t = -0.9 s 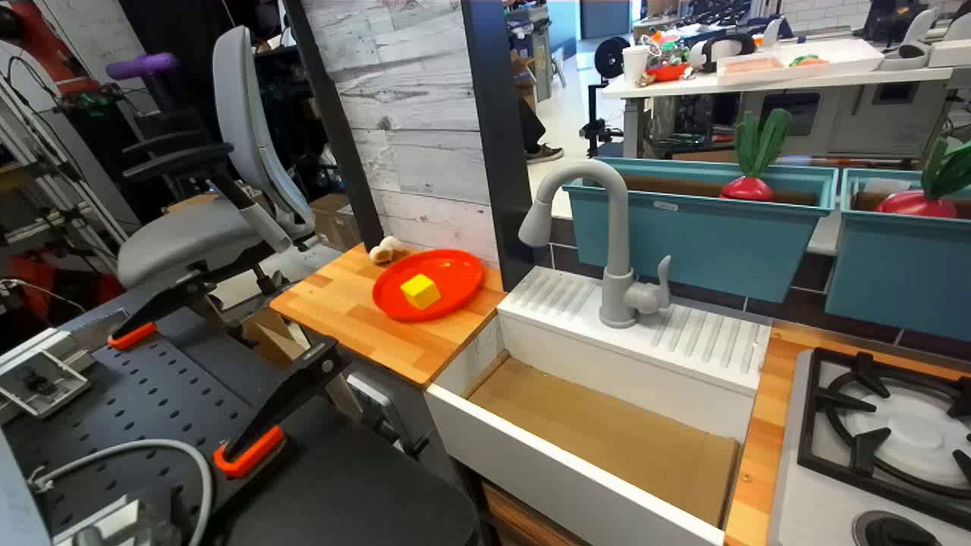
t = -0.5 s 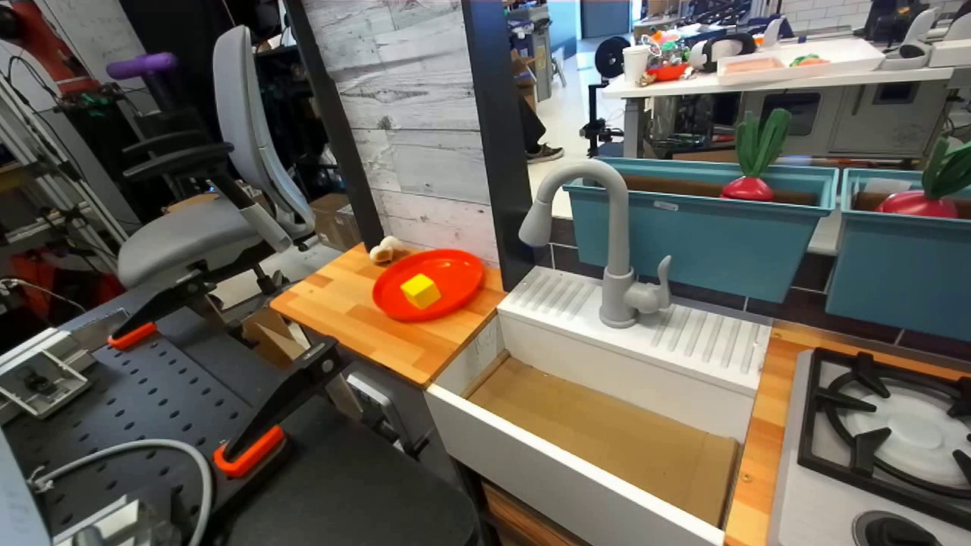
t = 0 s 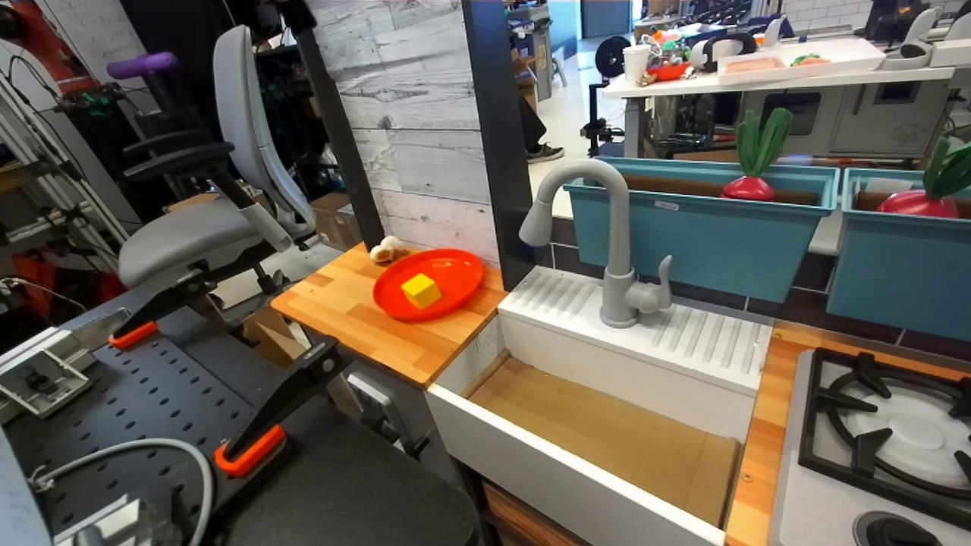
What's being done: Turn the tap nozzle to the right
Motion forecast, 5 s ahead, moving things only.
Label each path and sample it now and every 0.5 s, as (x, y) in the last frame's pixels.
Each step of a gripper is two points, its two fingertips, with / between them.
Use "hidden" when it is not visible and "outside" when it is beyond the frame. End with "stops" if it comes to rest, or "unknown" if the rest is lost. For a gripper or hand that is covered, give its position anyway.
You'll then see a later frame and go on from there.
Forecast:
gripper: (309, 29)/(293, 11) (415, 63)/(413, 20) (507, 132)/(513, 73) (518, 214)/(525, 161) (538, 217)/(543, 166) (553, 207)/(553, 182) (562, 207)/(559, 196) (569, 217)/(560, 207) (581, 223)/(568, 215) (586, 224)/(571, 215) (601, 222)/(566, 205)

